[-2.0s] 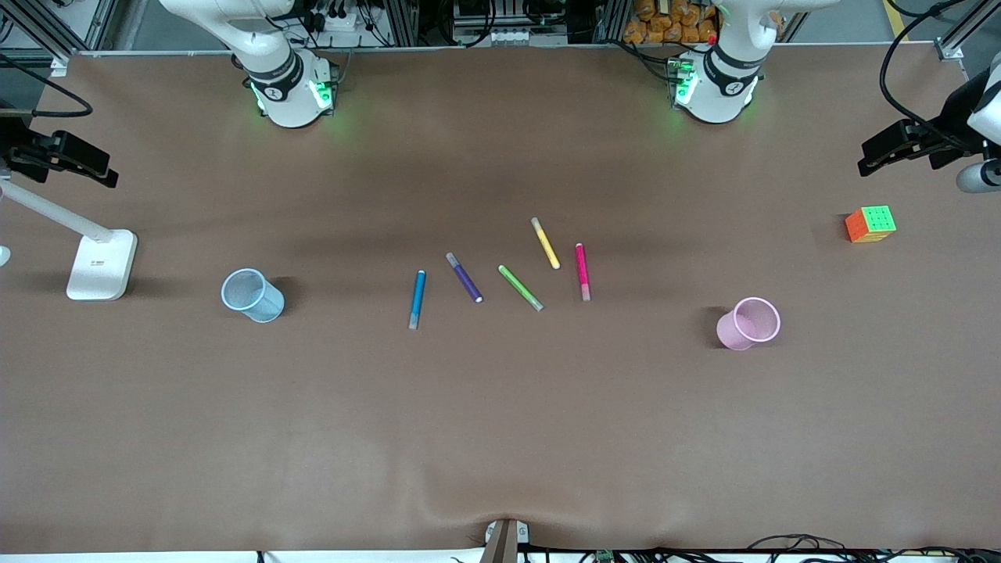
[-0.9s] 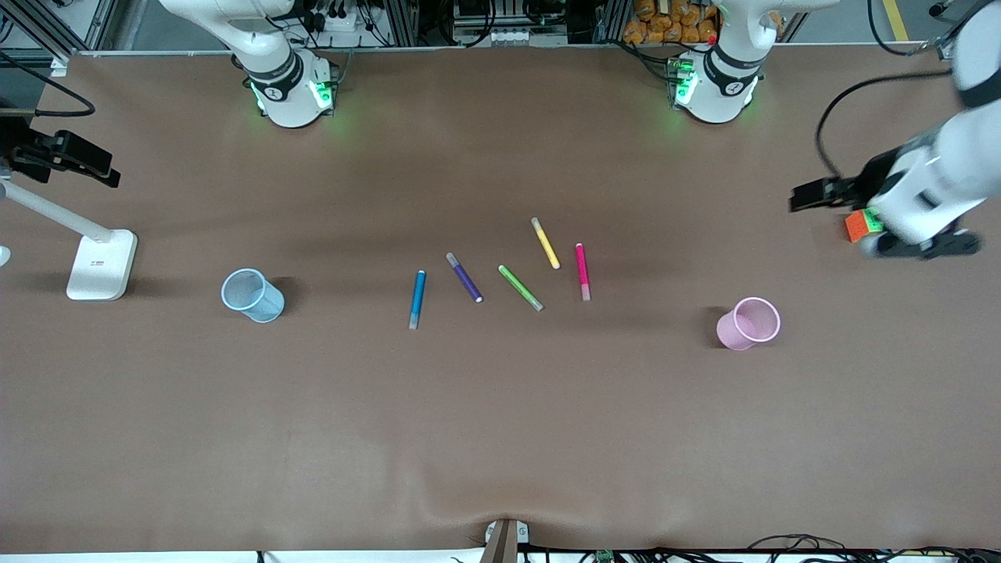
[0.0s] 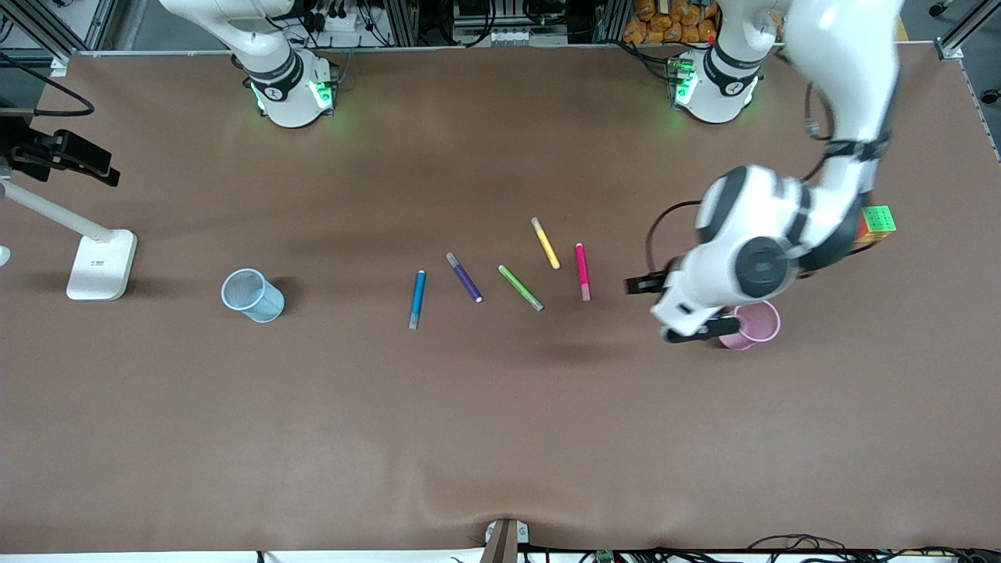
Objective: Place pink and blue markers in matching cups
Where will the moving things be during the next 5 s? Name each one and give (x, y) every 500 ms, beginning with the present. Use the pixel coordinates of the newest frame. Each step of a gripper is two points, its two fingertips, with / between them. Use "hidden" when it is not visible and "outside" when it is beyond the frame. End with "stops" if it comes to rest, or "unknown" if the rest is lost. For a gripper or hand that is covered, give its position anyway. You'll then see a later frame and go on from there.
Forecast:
pink marker: (582, 272) (582, 272) (583, 272) (602, 272) (621, 272) (650, 274) (713, 282) (757, 294) (773, 307) (782, 319) (771, 326)
robot's left gripper: (636, 286)/(681, 278) (593, 296)/(631, 286) (576, 293)/(602, 285) (580, 290)/(595, 285) (588, 290)/(595, 288) (659, 295)/(666, 292) (729, 304)/(737, 299) (779, 312)/(786, 306) (811, 330)/(818, 324) (804, 336)/(810, 329) (796, 342)/(801, 335)
robot's right gripper: (51, 176)/(115, 180) (51, 175)/(116, 180) (55, 176)/(120, 179) (55, 176)/(120, 179) (55, 176)/(120, 179) (56, 176)/(121, 179) (58, 176)/(123, 179) (69, 177)/(134, 179) (80, 182)/(146, 182) (214, 211)/(275, 213) (333, 242)/(387, 244)

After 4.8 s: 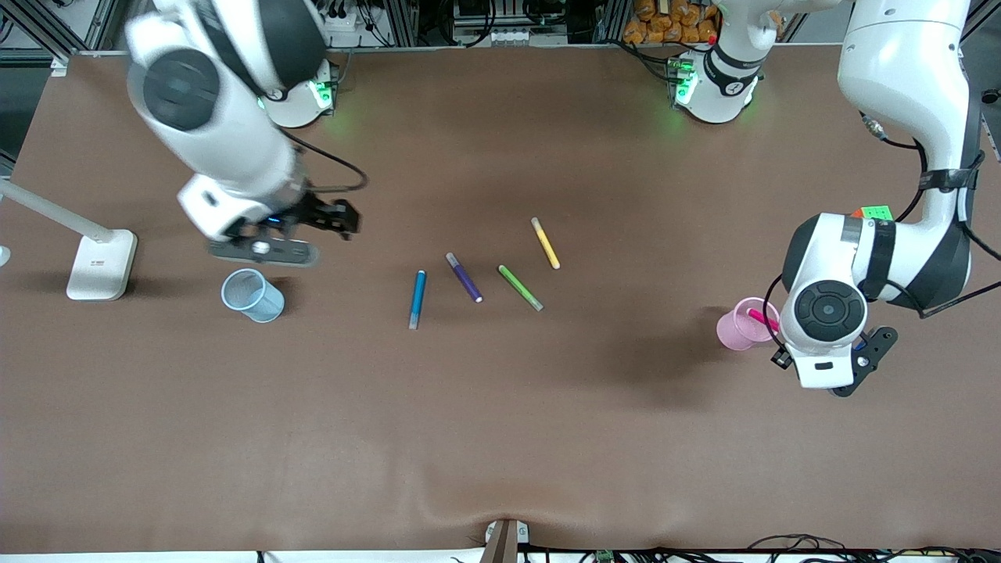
robot's left gripper: (797, 342)/(803, 334) (794, 342)/(799, 335) (789, 342)/(794, 334) (782, 347)/(794, 329) (782, 360)/(812, 321) (792, 340)/(830, 302) (807, 291)/(860, 258) (869, 236)/(929, 210) (897, 204)/(963, 192) (867, 202)/(933, 195) (868, 204)/(934, 198)
robot's right gripper: (287, 229)/(344, 233) (371, 282)/(420, 283) (378, 312)/(423, 310) (380, 319)/(422, 314) (385, 320)/(426, 315) (396, 314)/(436, 313) (397, 312)/(436, 313) (410, 315)/(420, 315) (408, 318)/(418, 318) (408, 321)/(418, 320) (398, 328)/(409, 327)

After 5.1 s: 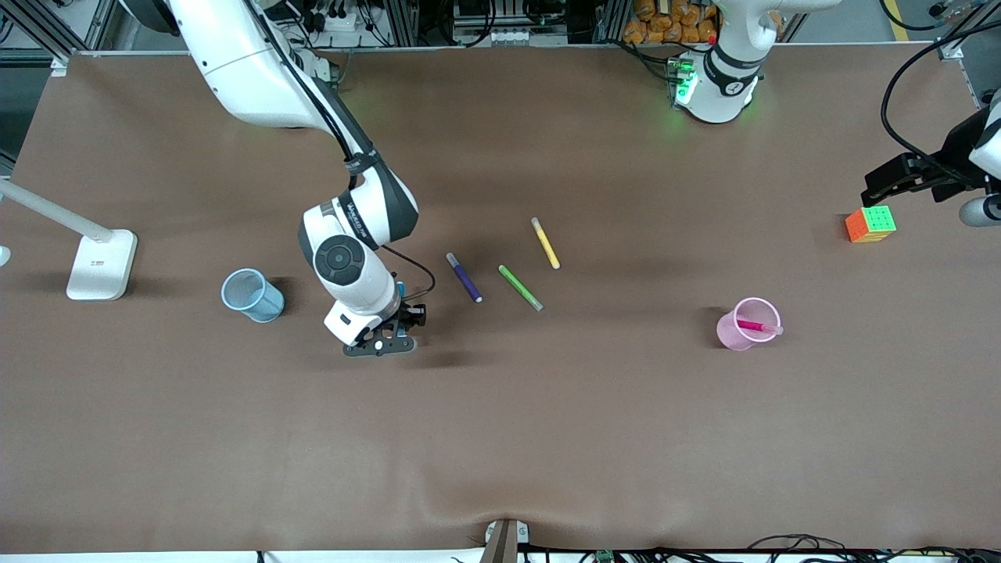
blue marker: (400, 308) (343, 317) (285, 326) (258, 317) (233, 306) (227, 294) (241, 287) (242, 292) (241, 292) (242, 295) (245, 300)
robot's right gripper: (396, 329)/(407, 328) (367, 340)/(378, 337) (298, 343)/(310, 337) (236, 347)/(246, 338) (236, 325)/(245, 315) (249, 310)/(254, 299) (262, 289)/(265, 277) (264, 293)/(266, 281) (262, 289)/(262, 278) (262, 282)/(261, 271) (235, 298)/(234, 258)

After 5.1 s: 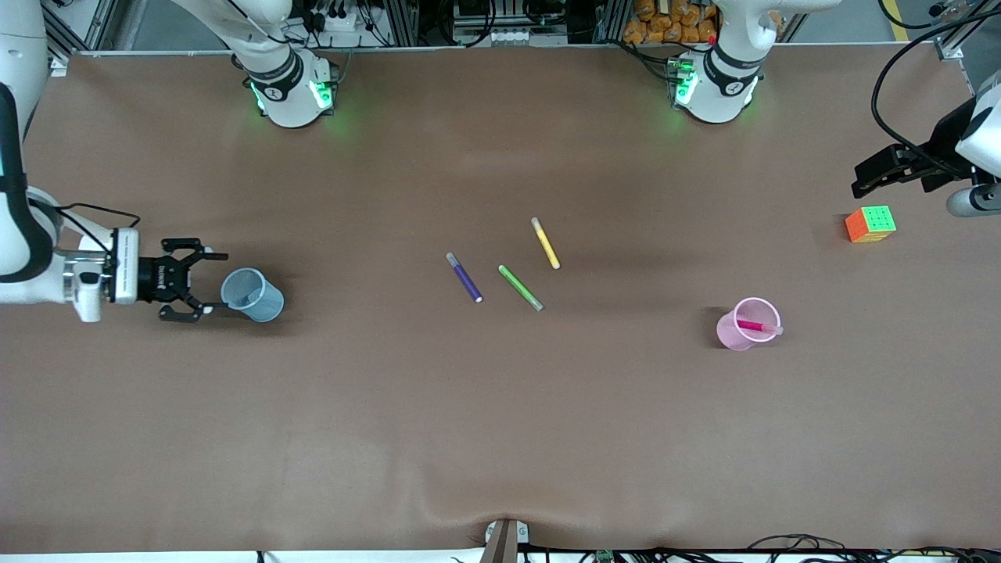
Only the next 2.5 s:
robot's right gripper: (229, 303)/(229, 258) (192, 310)/(198, 259) (153, 300)/(173, 247) (102, 273)/(146, 230) (47, 227)/(105, 210) (60, 181)/(119, 182)

